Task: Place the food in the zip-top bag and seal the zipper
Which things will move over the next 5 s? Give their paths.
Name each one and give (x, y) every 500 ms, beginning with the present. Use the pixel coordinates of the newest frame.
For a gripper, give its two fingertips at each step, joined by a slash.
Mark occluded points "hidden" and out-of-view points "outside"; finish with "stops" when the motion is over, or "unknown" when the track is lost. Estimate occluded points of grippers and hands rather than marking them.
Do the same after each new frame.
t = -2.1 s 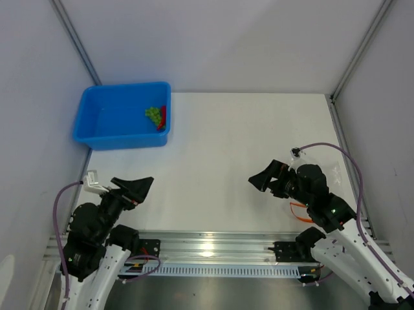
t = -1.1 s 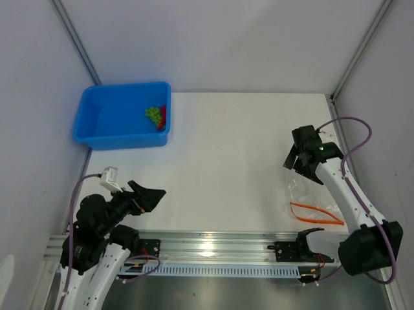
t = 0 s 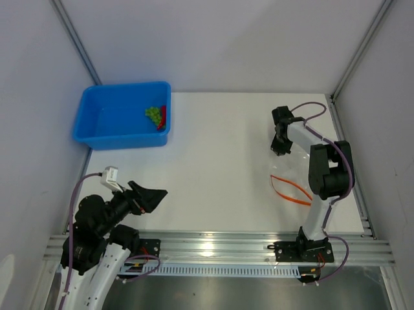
clear zip-top bag with orange zipper: (298, 170) (285, 160) (285, 160) (285, 160) (285, 160) (282, 153) (260, 158) (234, 174) (225, 182) (222, 183) (220, 184)
robot's left gripper: (152, 191)/(166, 190) (152, 191)/(166, 189) (155, 189)/(169, 187) (156, 192)/(170, 190) (156, 195)/(169, 193) (156, 196)/(169, 194) (164, 193)/(174, 192) (183, 185)/(195, 185) (188, 181)/(201, 180) (197, 181)/(197, 181) (194, 184)/(194, 184)
robot's right gripper: (279, 155)/(279, 155) (250, 122)/(267, 130) (269, 151)/(292, 146) (271, 177)/(287, 162) (274, 168)/(289, 155) (281, 161)/(281, 161) (256, 152)/(256, 152) (220, 176)/(220, 176) (214, 182)/(214, 182) (216, 184)/(220, 183) (228, 180)/(251, 171)

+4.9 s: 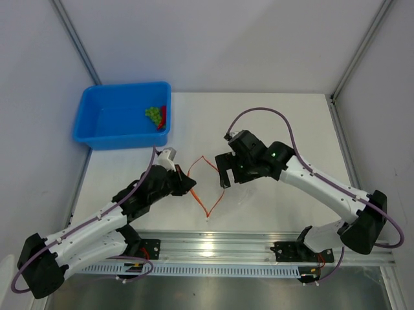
clear zip-top bag with orange zipper: (221, 184) (215, 182) (211, 183) (209, 185) (209, 188) (218, 179) (240, 163) (248, 156) (247, 157) (249, 159) (250, 161)
robot's left gripper: (195, 182)/(195, 182) (192, 184)/(192, 184) (191, 187)/(191, 187) (191, 189)/(191, 189) (192, 191)/(192, 191) (169, 162)/(189, 162) (148, 130)/(167, 122) (148, 104)/(164, 95) (146, 105)/(159, 94) (147, 118)/(159, 105) (151, 130)/(161, 115)
robot's right gripper: (222, 184)/(243, 177) (253, 182)/(276, 178) (218, 205)/(241, 195) (198, 206)/(214, 197) (205, 189)/(205, 189) (214, 177)/(214, 177) (238, 156)/(238, 156) (242, 149)/(242, 149) (238, 151)/(238, 151) (240, 153)/(240, 153) (240, 155)/(240, 155)

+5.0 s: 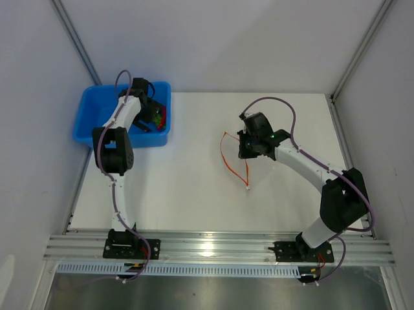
clear zip-top bag with orange zipper: (250, 161) (251, 162) (252, 163) (252, 163) (252, 164) (250, 164) (244, 162) (238, 164) (227, 174) (218, 188) (213, 195)
green grape bunch: (154, 116) (154, 117) (154, 117) (155, 117) (157, 119) (156, 120) (158, 117) (163, 123) (183, 158) (190, 175) (188, 182)
robot's left gripper: (151, 130)/(161, 115) (154, 135)/(160, 122) (158, 133)/(159, 129) (156, 125)/(156, 125) (153, 119)/(153, 119) (149, 116)/(149, 116) (152, 116)/(152, 116) (154, 120)/(154, 120) (174, 151)/(174, 151) (185, 169)/(185, 169) (182, 173)/(182, 173)
robot's right gripper: (240, 155)/(240, 155) (240, 157)/(240, 157) (241, 157)/(241, 157) (241, 157)/(241, 157) (241, 159)/(241, 159) (239, 160)/(239, 160) (234, 156)/(234, 156) (228, 160)/(228, 160) (217, 171)/(217, 171) (208, 184)/(208, 184) (203, 193)/(203, 193)

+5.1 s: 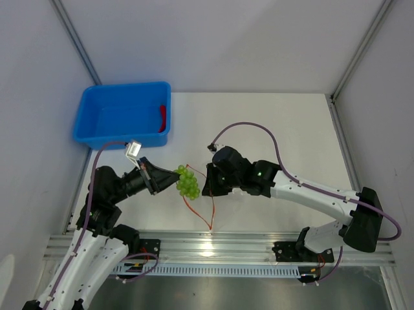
clear zip-top bag with orange zipper: (213, 196) (208, 200) (208, 202) (221, 182) (236, 163) (245, 159) (251, 157) (251, 158) stops
green grape bunch: (188, 183) (190, 193) (204, 205) (217, 188) (232, 170) (243, 168) (251, 167) stops
robot's left gripper: (182, 175)/(182, 175) (186, 186)/(186, 186) (176, 185)/(186, 190) (163, 160)/(179, 155) (148, 129)/(163, 115) (145, 107)/(158, 96) (154, 105)/(162, 96) (159, 120)/(166, 111) (158, 118)/(164, 111) (161, 124)/(169, 116) (164, 126)/(168, 122)
robot's right gripper: (202, 193)/(202, 193) (198, 194)/(198, 194) (199, 195)/(199, 195) (227, 166)/(227, 166) (241, 143)/(241, 143) (247, 141)/(247, 141) (253, 143)/(253, 143) (253, 147)/(253, 147) (253, 150)/(253, 150) stops

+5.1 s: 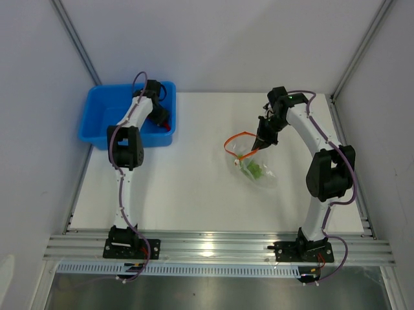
clear zip-top bag with orange zipper: (250, 161) (250, 161) (250, 160) (251, 159) (249, 161) (247, 167) (242, 174) (240, 180) (238, 183) stops
green grape bunch: (250, 167) (250, 167) (251, 167) (251, 166) (250, 167) (250, 170) (245, 174) (240, 179) (238, 183) (239, 187) (240, 188)
red chili pepper: (164, 119) (161, 120) (159, 120) (160, 118) (175, 123) (191, 155) (196, 175) (203, 184) (214, 191) (223, 188) (226, 182)
robot's left gripper: (164, 127)/(166, 124) (162, 127)/(163, 125) (158, 122)/(160, 120) (158, 120)/(160, 118) (180, 125)/(182, 123) (193, 160)/(195, 159) (197, 183)/(199, 182) (202, 190)/(203, 189) (215, 199)/(217, 198) (226, 191)/(228, 189) (230, 185)/(232, 183)
robot's right gripper: (253, 151)/(253, 151) (253, 151)/(253, 151) (253, 150)/(253, 150) (252, 147)/(252, 147) (248, 150)/(248, 150) (240, 159)/(240, 159) (234, 165)/(234, 165) (232, 171)/(232, 171) (232, 175)/(232, 175) stops

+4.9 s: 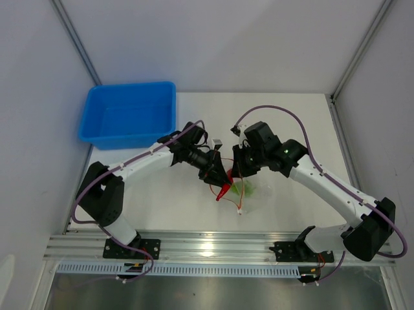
clear zip-top bag with orange zipper: (240, 185) (240, 183) (239, 182) (237, 181) (236, 186) (236, 184) (236, 184) (238, 184) (241, 182) (243, 180) (244, 178)
red chili pepper: (226, 183) (227, 180) (227, 178) (226, 176) (226, 185) (226, 184) (226, 183) (227, 182) (230, 181) (233, 179) (234, 177)
robot's left gripper: (229, 187)/(231, 185) (230, 181)/(232, 179) (229, 178)/(232, 176) (228, 175)/(230, 173) (216, 181)/(233, 169) (209, 170)/(225, 165) (190, 159)/(206, 155) (159, 134)/(176, 121) (146, 124)/(163, 110) (135, 115)/(149, 100) (140, 126)/(153, 112)
robot's right gripper: (231, 175)/(231, 175) (230, 172)/(230, 172) (229, 171)/(229, 171) (228, 172)/(228, 172) (228, 172)/(228, 172) (232, 170)/(232, 170) (233, 172)/(233, 172) (234, 175)/(234, 175) (238, 172)/(238, 172) (243, 172)/(243, 172) (246, 169)/(246, 169)

